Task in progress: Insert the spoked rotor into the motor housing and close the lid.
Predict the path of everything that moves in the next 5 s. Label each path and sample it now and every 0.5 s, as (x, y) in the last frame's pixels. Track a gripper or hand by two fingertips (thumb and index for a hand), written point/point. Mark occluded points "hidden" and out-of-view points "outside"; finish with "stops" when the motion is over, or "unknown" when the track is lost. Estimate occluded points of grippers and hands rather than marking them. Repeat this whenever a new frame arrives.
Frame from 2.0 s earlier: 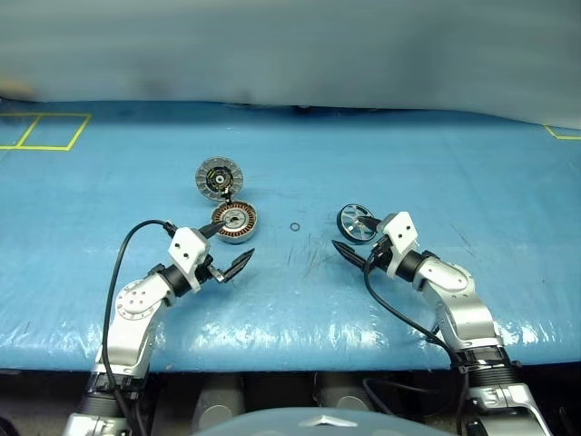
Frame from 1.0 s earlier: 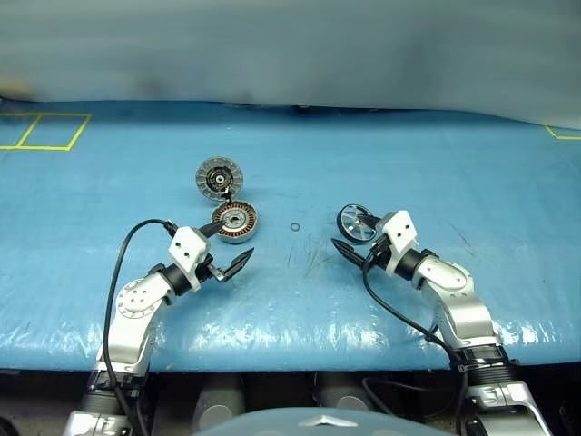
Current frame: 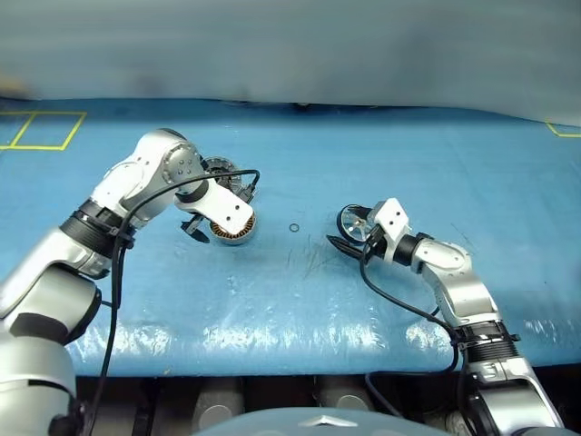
motor housing with copper coils: (234, 222) (235, 221) (246, 214) (263, 201) (275, 196) stops
round silver motor lid: (219, 178) (220, 178) (227, 174) (243, 162) (258, 155) (264, 154) stops
left gripper: (239, 215)/(209, 243) (236, 222)/(204, 249) (239, 219)/(209, 245) (247, 206)/(217, 232) (247, 195)/(224, 227) (236, 221)/(231, 261) (252, 210)/(239, 244) (268, 199)/(247, 227) (281, 193)/(256, 215) (284, 197)/(259, 219) (276, 205)/(262, 218)
right gripper: (326, 235)/(349, 209) (327, 239)/(349, 210) (328, 241)/(348, 212) (326, 241)/(346, 213) (325, 241)/(345, 213) (323, 243)/(347, 217) (327, 246)/(351, 219) (332, 249)/(355, 222) (336, 252)/(358, 223) stops
human hand: outside (247, 208)/(246, 196) (256, 202)/(255, 191) (274, 188)/(270, 180) (286, 183)/(284, 175) outside outside outside outside outside outside

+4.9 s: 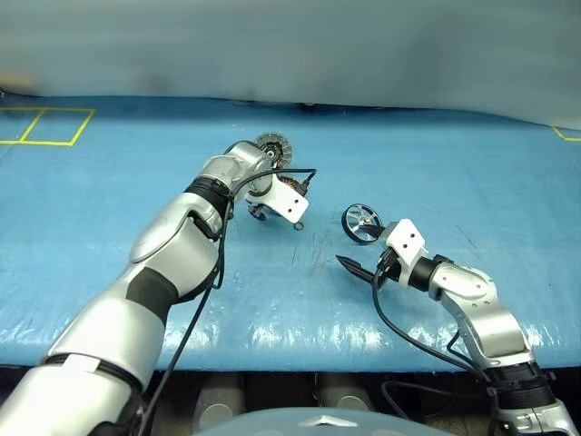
motor housing with copper coils: (282, 195) (268, 196) (258, 213) (259, 255) (263, 262) (264, 264) (261, 265) stops
round silver motor lid: (271, 153) (258, 153) (251, 169) (258, 208) (262, 216) stops
small dark ring washer: (295, 226) (295, 226) (295, 226) (295, 226) (295, 226) (295, 226) (295, 226) (295, 226) (290, 225) (298, 238) (291, 244)
left gripper: (280, 204)/(265, 219) (261, 205)/(250, 216) (251, 221)/(241, 229) (254, 258)/(241, 268) (269, 263)/(232, 284) (257, 263)/(236, 312) (246, 246)/(249, 291) (230, 251)/(250, 283) (226, 251)/(248, 282) (225, 247)/(248, 280) (234, 253)/(255, 288)
right gripper: (335, 255)/(360, 226) (333, 251)/(358, 223) (331, 245)/(357, 219) (324, 242)/(351, 218) (317, 243)/(342, 219) (308, 243)/(330, 218) (293, 243)/(315, 220) (285, 241)/(308, 220) (281, 230)/(295, 214) (294, 238)/(300, 233) (287, 249)/(292, 239)

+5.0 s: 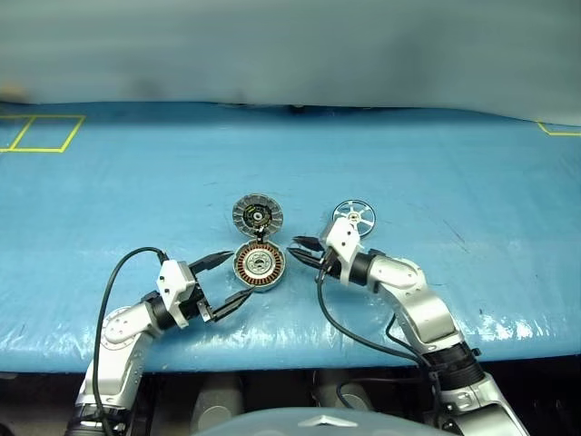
small dark ring washer: (291, 244) (274, 253) (257, 261) (256, 262) (256, 263) (260, 264) stops
left gripper: (234, 253)/(255, 288) (232, 256)/(253, 291) (230, 260)/(251, 293) (229, 264)/(251, 296) stops
right gripper: (287, 249)/(292, 239) (270, 255)/(275, 246) (252, 262)/(258, 253) (250, 265)/(255, 255) (250, 265)/(255, 255) (248, 278)/(257, 245) (245, 268)/(255, 247) (250, 260)/(252, 257) (250, 261)/(253, 258) (256, 262)/(258, 259) (257, 263)/(260, 259)

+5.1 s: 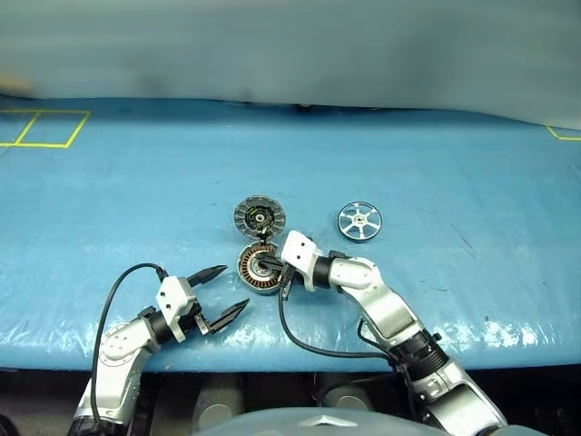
spoked rotor: (359, 222) (359, 222) (359, 222) (359, 222) (355, 225) (342, 231) (300, 246) (269, 253) (270, 256) (266, 259) (262, 264)
right gripper: (257, 263)/(260, 259) (295, 243)/(300, 237) (343, 233)/(352, 225) (369, 233)/(379, 224) (361, 234)/(367, 228) (348, 241)/(351, 236) (309, 255)/(311, 251) (279, 260)/(281, 255) (281, 263)/(282, 256) (276, 267)/(277, 256) (265, 260)/(270, 249)

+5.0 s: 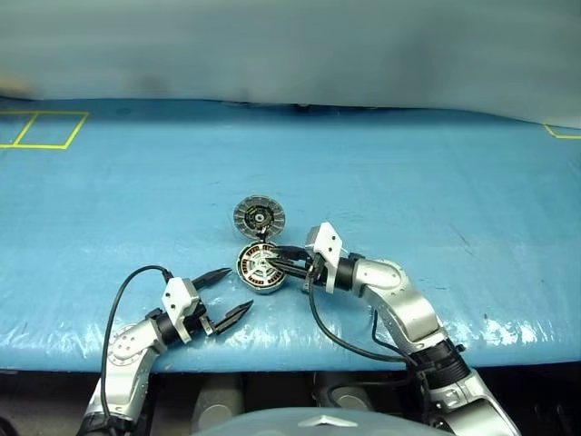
round silver motor lid: (260, 217) (260, 217) (260, 217) (253, 218) (250, 238) (254, 265) stops
right gripper: (265, 260)/(270, 249) (268, 250)/(272, 243) (271, 240)/(275, 237) (279, 208)/(281, 205) (241, 208)/(244, 205) (251, 244)/(254, 241) (244, 255)/(247, 252) (237, 266)/(240, 263) (247, 263)/(251, 250) (240, 278)/(253, 241) (240, 278)/(253, 243)

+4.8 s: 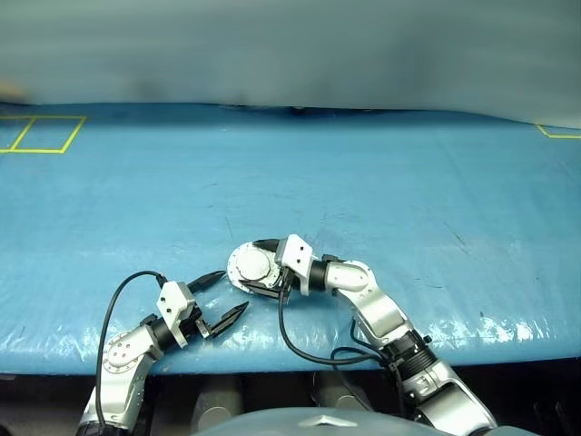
left gripper: (226, 272)/(249, 302) (226, 272)/(249, 302) (225, 272)/(249, 302) (224, 272)/(248, 302) (220, 246)/(243, 267) (234, 258)/(245, 268) (243, 265)/(246, 268) (244, 266)/(246, 268) (244, 266)/(247, 269) (243, 264)/(246, 267) (241, 262)/(244, 263)
right gripper: (239, 281)/(252, 243) (242, 274)/(254, 244) (249, 275)/(259, 243) (247, 275)/(257, 243) (248, 274)/(258, 243) (248, 274)/(258, 243) (251, 273)/(262, 244) (263, 268)/(276, 250) (275, 263)/(290, 255) (277, 260)/(284, 258) (281, 257)/(285, 255)

